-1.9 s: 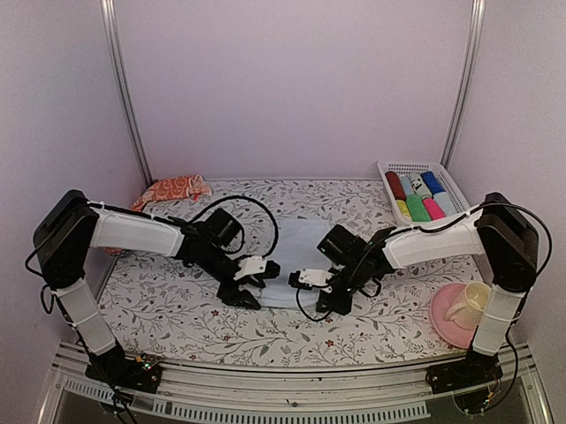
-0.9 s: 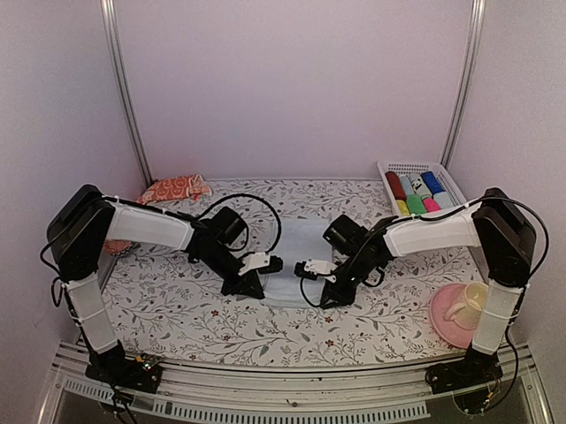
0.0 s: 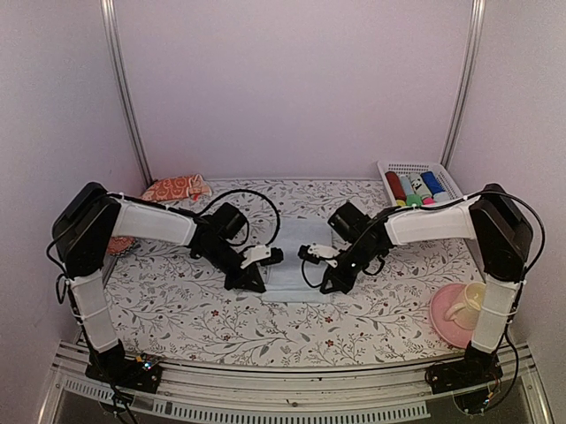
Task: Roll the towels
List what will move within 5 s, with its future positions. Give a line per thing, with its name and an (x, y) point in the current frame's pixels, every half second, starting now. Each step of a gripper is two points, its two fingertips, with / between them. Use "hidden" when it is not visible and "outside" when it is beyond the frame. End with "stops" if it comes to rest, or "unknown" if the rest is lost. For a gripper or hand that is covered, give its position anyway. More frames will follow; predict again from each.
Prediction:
robot's left gripper: (263, 290)/(263, 290) (261, 285)/(262, 290) (252, 266)/(254, 288) (256, 277)/(253, 303) (271, 285)/(266, 307) (275, 282)/(273, 296) (273, 286)/(273, 288) (276, 290)/(275, 290) (274, 296)/(274, 297) (271, 296)/(271, 297) (268, 298)/(268, 299)
robot's right gripper: (323, 291)/(324, 290) (322, 288)/(324, 284) (322, 287)/(327, 282) (326, 283)/(331, 279) (327, 283)/(331, 279) (327, 283)/(331, 279) (327, 282)/(331, 278) (329, 282)/(337, 274) (332, 297)/(340, 272) (322, 311)/(323, 282) (316, 302)/(316, 280)

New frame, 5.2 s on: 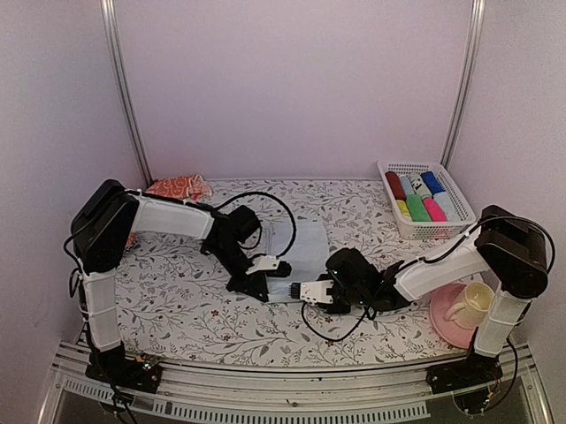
robot's left gripper: (267, 299)/(266, 300) (266, 288)/(262, 302) (260, 275)/(255, 299) (261, 272)/(257, 296) (270, 267)/(267, 287) (277, 283)/(277, 293) (277, 287)/(277, 291) (277, 287)/(277, 291) (277, 287)/(277, 291) (275, 282)/(275, 293) (270, 266)/(271, 282)
robot's right gripper: (316, 297)/(317, 283) (315, 294)/(316, 291) (314, 303)/(314, 300) (315, 301)/(316, 299) (317, 298)/(317, 296) (317, 297)/(318, 295) (317, 298)/(322, 289) (323, 285)/(327, 276) (316, 289)/(317, 285) (317, 283)/(318, 280) (318, 282)/(320, 280)

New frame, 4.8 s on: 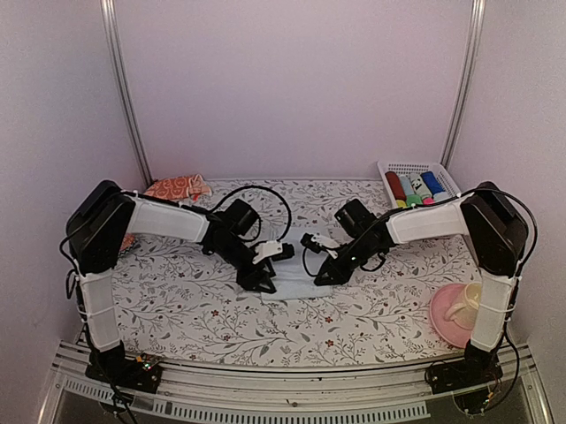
robot's left gripper: (273, 276)/(274, 291) (269, 266)/(271, 281) (268, 265)/(271, 279) (263, 251)/(263, 276) (268, 281)/(264, 306) (271, 279)/(269, 301) (271, 278)/(270, 292) (273, 285)/(273, 287) stops
robot's right gripper: (317, 283)/(319, 280) (319, 282)/(320, 280) (321, 282)/(322, 279) (323, 280)/(324, 278) (323, 280)/(325, 278) (323, 280)/(325, 278) (323, 280)/(325, 278) (323, 282)/(328, 276) (333, 285)/(342, 264) (323, 301)/(327, 274) (322, 296)/(323, 280)

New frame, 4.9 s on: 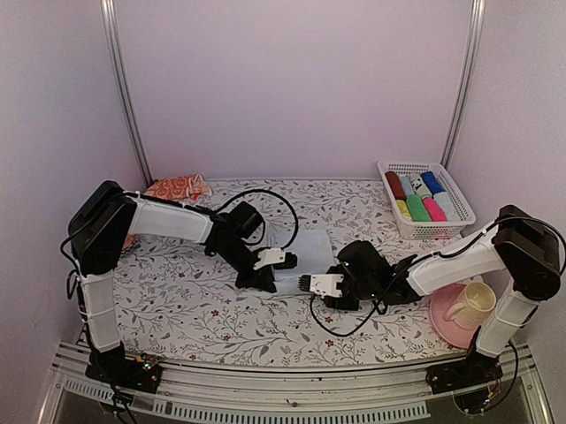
robot's left gripper: (274, 289)/(274, 290) (273, 289)/(272, 291) (265, 276)/(263, 296) (255, 268)/(253, 293) (264, 280)/(259, 303) (269, 283)/(263, 304) (273, 279)/(269, 295) (273, 282)/(273, 285) (275, 284)/(274, 286) stops
robot's right gripper: (322, 299)/(324, 279) (319, 288)/(320, 284) (317, 291)/(317, 288) (318, 291)/(318, 289) (315, 289)/(316, 288) (315, 290)/(316, 288) (315, 289)/(316, 288) (315, 289)/(316, 286) (324, 280)/(330, 267) (328, 308)/(332, 282) (315, 308)/(317, 281)

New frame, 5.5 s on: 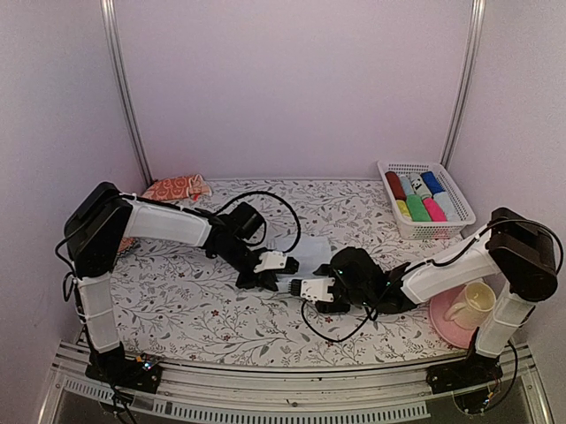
robot's left gripper: (276, 289)/(275, 291) (275, 290)/(275, 291) (274, 288)/(273, 293) (255, 280)/(252, 298) (248, 273)/(246, 294) (263, 273)/(261, 294) (271, 282)/(267, 301) (272, 279)/(269, 297) (274, 283)/(274, 284) stops
robot's right gripper: (313, 299)/(315, 273) (314, 298)/(316, 273) (311, 288)/(312, 281) (308, 289)/(309, 285) (307, 288)/(308, 284) (308, 291)/(309, 288) (309, 289)/(310, 286) (309, 289)/(309, 287) (309, 288)/(310, 285) (317, 283)/(322, 272) (327, 304)/(331, 279)

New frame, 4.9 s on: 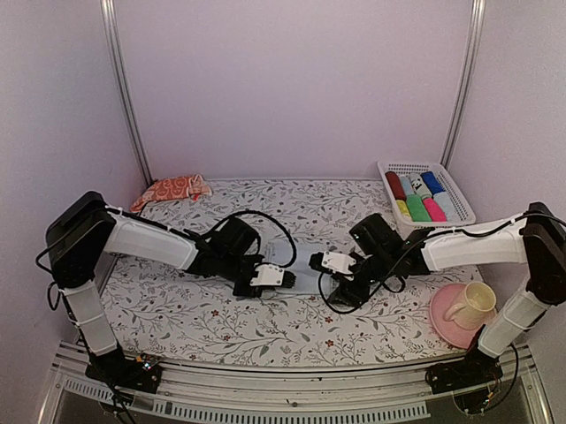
light blue towel: (297, 269) (298, 269) (296, 269) (294, 269) (292, 268) (289, 270) (291, 273) (294, 277) stops
robot's left gripper: (273, 287)/(273, 288) (273, 286)/(272, 287) (272, 285)/(272, 286) (271, 285)/(271, 286) (265, 273)/(263, 287) (249, 265)/(249, 287) (261, 272)/(259, 296) (272, 274)/(270, 294) (273, 288)/(273, 288) (271, 281)/(271, 282) (272, 282)/(272, 282)
robot's right gripper: (328, 301)/(333, 278) (312, 300)/(314, 272) (308, 300)/(309, 274) (307, 288)/(308, 274) (305, 283)/(306, 275) (302, 290)/(304, 283) (303, 289)/(305, 283) (301, 293)/(302, 288) (301, 295)/(303, 289) (308, 292)/(311, 279) (319, 304)/(321, 280)

